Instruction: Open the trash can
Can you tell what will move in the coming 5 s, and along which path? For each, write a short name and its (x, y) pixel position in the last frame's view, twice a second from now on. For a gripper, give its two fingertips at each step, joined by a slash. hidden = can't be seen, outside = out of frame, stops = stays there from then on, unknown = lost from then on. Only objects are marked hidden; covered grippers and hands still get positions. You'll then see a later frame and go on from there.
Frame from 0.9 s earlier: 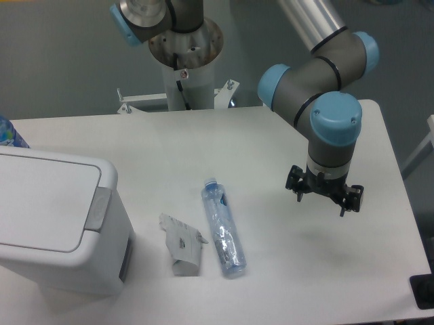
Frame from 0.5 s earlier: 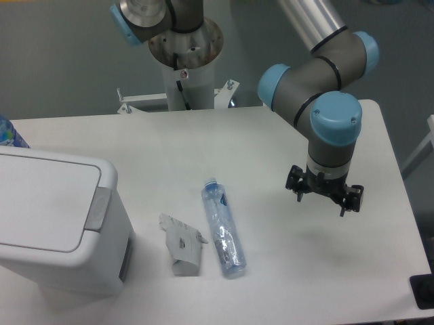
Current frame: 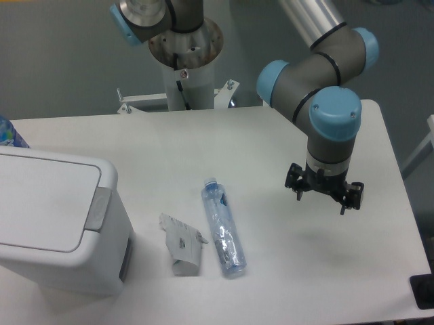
gripper: (342, 211)/(302, 198) (328, 207)/(285, 200) (311, 203)/(265, 198) (292, 206)/(243, 203) (277, 209)/(227, 206) (233, 216)/(181, 212) (178, 221)/(124, 212) (155, 227)/(102, 216) (156, 228)/(103, 217) (160, 229)/(108, 220) (162, 228)/(109, 219)

